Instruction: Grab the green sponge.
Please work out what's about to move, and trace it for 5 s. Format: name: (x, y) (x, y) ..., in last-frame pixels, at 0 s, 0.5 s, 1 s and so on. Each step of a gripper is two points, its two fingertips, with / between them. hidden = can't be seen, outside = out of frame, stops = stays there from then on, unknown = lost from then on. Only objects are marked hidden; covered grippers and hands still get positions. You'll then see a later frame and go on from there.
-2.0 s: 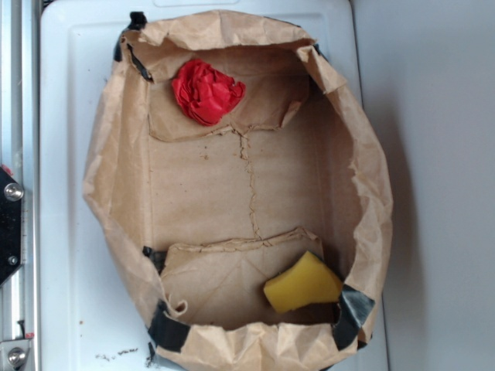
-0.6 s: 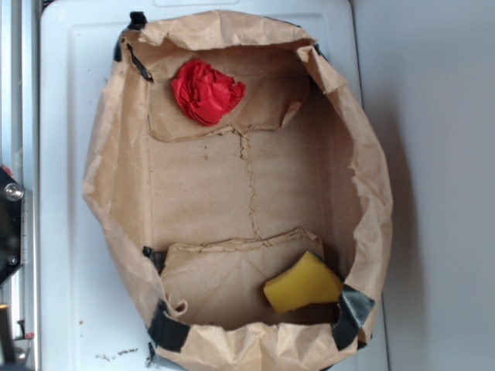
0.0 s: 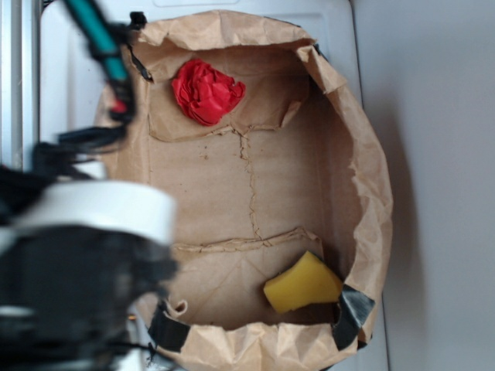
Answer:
yellow sponge: (304, 284) (304, 284) (304, 284) (304, 284) (304, 284) (297, 282) (285, 278) stops
black robot gripper: (116, 340)/(116, 201) (213, 305)/(215, 180) (255, 296)/(255, 180) (247, 300)/(246, 189) (240, 298)/(236, 189) (280, 266)/(273, 168) (346, 213)/(334, 131) (345, 213)/(333, 131) (342, 213)/(331, 130) (338, 213)/(326, 129) (314, 217)/(301, 129)

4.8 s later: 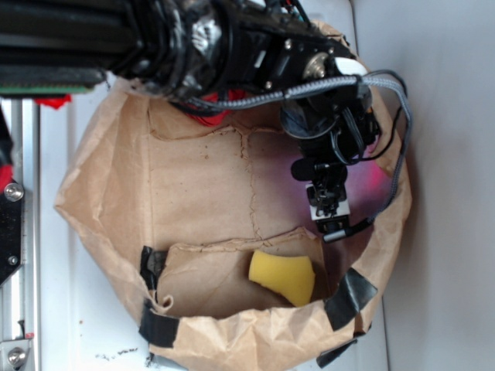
black robot gripper: (331, 213)/(319, 128) (288, 223)/(275, 131) (270, 232)/(258, 134) (258, 237)/(247, 134) (256, 235)/(247, 126) (256, 231)/(250, 117) (249, 228)/(241, 109) (231, 229)/(219, 107) (223, 233)/(211, 118) (212, 245)/(202, 137) (211, 289)/(210, 175)

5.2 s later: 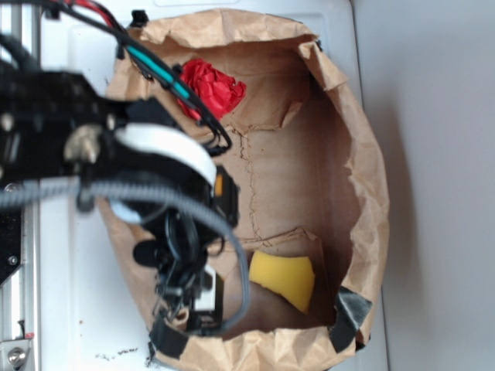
yellow sponge: (285, 278) (285, 278) (285, 278) (285, 278) (285, 278) (285, 278) (285, 278) (287, 278) (298, 277) (321, 229) (308, 200)
black robot gripper: (213, 305)/(215, 189) (222, 319)/(226, 205) (260, 320)/(261, 208) (284, 313)/(280, 206) (275, 315)/(275, 208) (271, 315)/(274, 216) (275, 313)/(277, 230) (278, 297)/(281, 256) (288, 295)/(291, 258) (310, 248)/(313, 209) (297, 220)/(300, 177)

